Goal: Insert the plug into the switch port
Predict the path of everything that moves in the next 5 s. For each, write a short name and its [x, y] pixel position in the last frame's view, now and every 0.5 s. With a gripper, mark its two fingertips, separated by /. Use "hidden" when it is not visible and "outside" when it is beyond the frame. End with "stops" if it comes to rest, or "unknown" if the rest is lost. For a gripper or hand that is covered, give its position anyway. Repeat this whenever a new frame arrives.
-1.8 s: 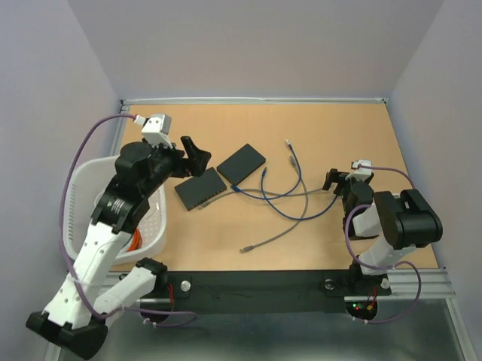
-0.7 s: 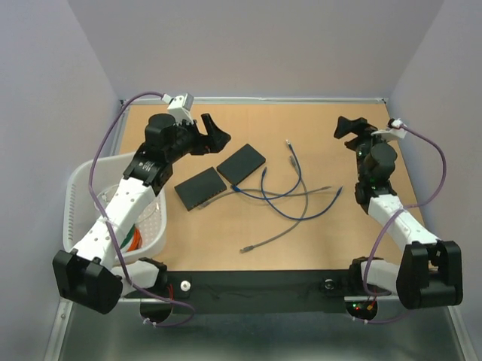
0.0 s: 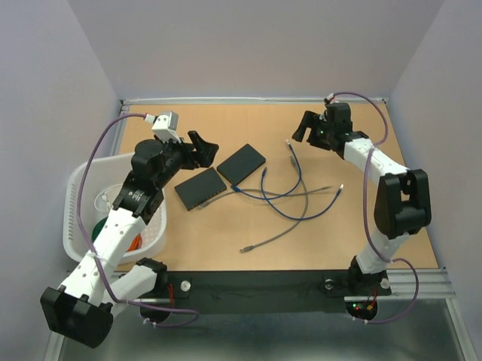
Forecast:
blue ethernet cable: [286, 193] [286, 193] [285, 193] [287, 191] [303, 208] [323, 238] [327, 251] [320, 236] [306, 246] [299, 252] [295, 250]
robot's left gripper: [194, 145]/[217, 145] [188, 167]/[212, 168] [187, 167]/[210, 168] [186, 167]/[209, 168] [190, 153]/[212, 158] [205, 155]/[219, 167] [245, 167]/[260, 175] [265, 157]/[285, 163] [262, 158]/[284, 161] [258, 160]/[277, 162] [261, 166]/[276, 168]
robot's right gripper: [292, 137]/[310, 142] [285, 143]/[296, 144] [288, 145]/[295, 145] [290, 149]/[291, 149] [298, 115]/[300, 115] [291, 181]/[291, 181] [290, 184]/[291, 183] [295, 167]/[296, 167] [282, 176]/[283, 176] [274, 183]/[275, 182] [272, 179]/[273, 178]

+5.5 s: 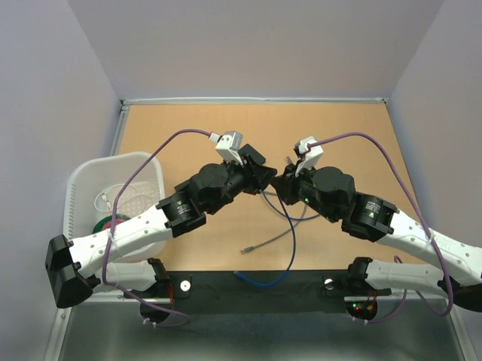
blue ethernet cable: [294, 250] [286, 247] [279, 244] [277, 248] [276, 253] [270, 261] [274, 258] [278, 255] stops
robot's left gripper: [271, 168]/[275, 169] [270, 168]/[273, 168] [262, 168]/[265, 169] [266, 181]/[268, 184] [263, 183]/[263, 187] [249, 191]/[248, 196] [251, 185]/[250, 190] [258, 179]/[258, 183] [253, 178]/[253, 182] stops
robot's right gripper: [271, 178]/[273, 177] [271, 178]/[288, 171] [291, 177]/[303, 168] [263, 198]/[267, 186] [279, 208]/[278, 194] [261, 217]/[261, 205] [265, 206]/[263, 196] [249, 196]/[249, 192] [258, 193]/[258, 186] [254, 192]/[254, 187] [253, 191]/[253, 188]

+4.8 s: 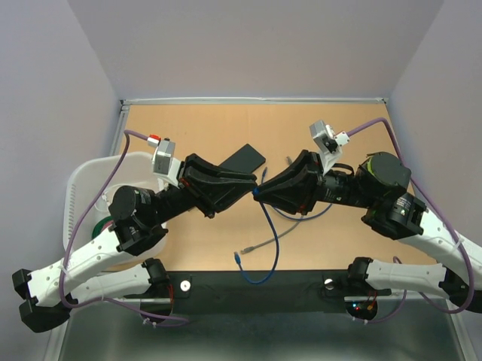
blue ethernet cable: [277, 253] [279, 250] [279, 224] [290, 217] [290, 222] [294, 224] [296, 226] [297, 226] [299, 224] [315, 209] [291, 227]
blue ethernet cable: [296, 219] [296, 219] [296, 219] [296, 219] [296, 219] [296, 219] [296, 219] [300, 219] [311, 219] [334, 218] [335, 220]
grey ethernet cable: [265, 193] [265, 193] [265, 193] [265, 193] [265, 193] [265, 193] [265, 193] [272, 191] [290, 188] [324, 202] [327, 204]
robot's left gripper: [255, 176]/[255, 180] [256, 171]/[256, 177] [244, 168]/[262, 175] [232, 181]/[251, 183] [238, 191]/[255, 192] [244, 189]/[260, 191] [235, 187]/[252, 193] [244, 191]/[245, 191] [282, 199]/[282, 199] [313, 210]/[319, 210] [273, 175]/[289, 176]
robot's right gripper: [253, 192]/[253, 187] [255, 186]/[255, 183] [269, 170]/[272, 169] [287, 165]/[290, 164] [286, 172]/[288, 171] [294, 173]/[297, 172] [291, 174]/[294, 174] [292, 177]/[295, 176] [298, 174]/[300, 174] [309, 156]/[312, 155] [273, 174]/[276, 172]

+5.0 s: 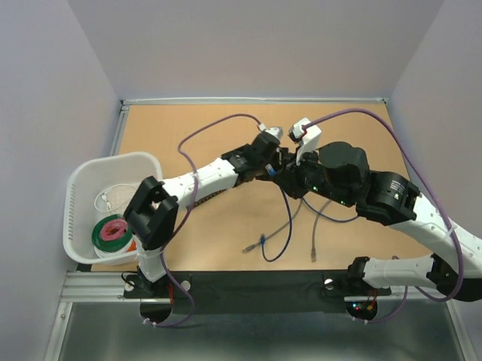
blue ethernet cable: [291, 227] [305, 193] [272, 235] [269, 257] [271, 260] [273, 262] [274, 265] [277, 263] [278, 265] [278, 265] [268, 266]
black network switch: [200, 189] [200, 189] [200, 189] [200, 189] [203, 202] [207, 204] [210, 206] stops
robot's left gripper: [273, 175]/[289, 176] [214, 171]/[230, 170] [189, 170]/[204, 166] [193, 174]/[208, 169] [199, 188]/[213, 182] [204, 192]/[217, 184] [208, 191]/[221, 184] [210, 191]/[222, 184] [210, 190]/[223, 183] stops
robot's right gripper: [273, 174]/[276, 172] [284, 142]/[287, 141] [239, 198]/[241, 196] [224, 216]/[225, 215] [226, 217]/[227, 216] [227, 220]/[229, 218] [229, 220]/[231, 219] [233, 216]/[235, 215] stops

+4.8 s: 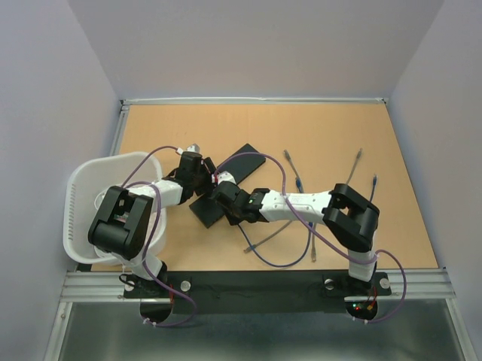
blue ethernet cable: [270, 266] [266, 266] [264, 268] [266, 272] [266, 277] stops

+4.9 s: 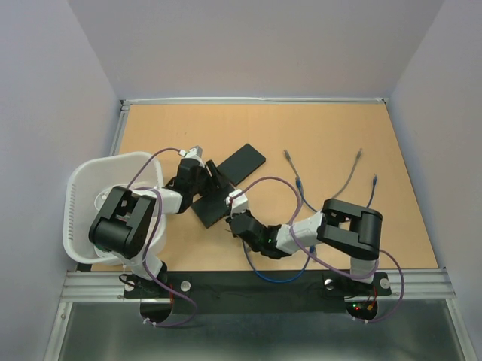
blue ethernet cable: [335, 220] [335, 220] [335, 220] [335, 220] [335, 220] [335, 220] [335, 220] [335, 220] [334, 225] [317, 228] [304, 233]
robot's left gripper: [216, 188]/[228, 183] [210, 185]/[223, 181] [217, 185]/[230, 182] [218, 186]/[231, 183] [202, 190]/[217, 187] [193, 182]/[209, 181] [195, 181]/[211, 181] [195, 182]/[211, 181] [194, 181]/[210, 181] [197, 178]/[218, 180] [217, 183]/[233, 186]
robot's right gripper: [230, 213]/[232, 212] [229, 205]/[231, 204] [232, 207]/[237, 204] [234, 196]/[248, 191] [282, 182]/[299, 183] [293, 186]/[303, 187] [295, 190]/[302, 190] [299, 189]/[304, 189] [301, 190]/[301, 190] [278, 188]/[278, 188] [263, 205]/[263, 205]

